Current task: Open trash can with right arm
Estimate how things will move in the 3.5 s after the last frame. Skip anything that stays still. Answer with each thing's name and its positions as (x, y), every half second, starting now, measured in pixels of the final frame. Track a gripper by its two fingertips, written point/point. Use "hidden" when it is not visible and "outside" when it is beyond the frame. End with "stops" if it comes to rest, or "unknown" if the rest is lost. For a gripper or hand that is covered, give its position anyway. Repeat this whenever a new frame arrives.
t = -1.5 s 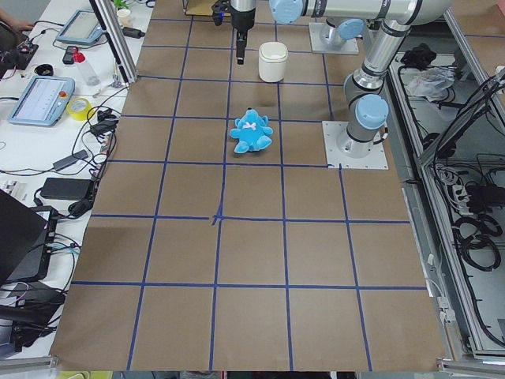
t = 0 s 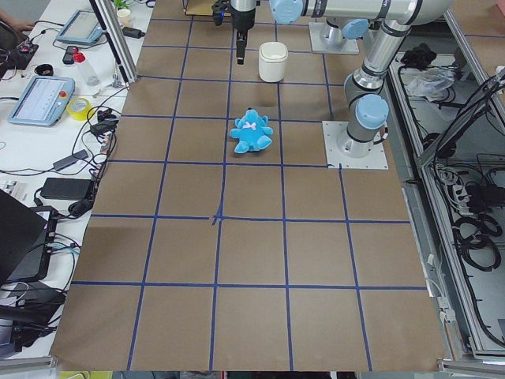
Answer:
right gripper: (274, 17)/(274, 16) (272, 42)/(272, 40) (271, 45)/(271, 44) outside outside outside outside outside

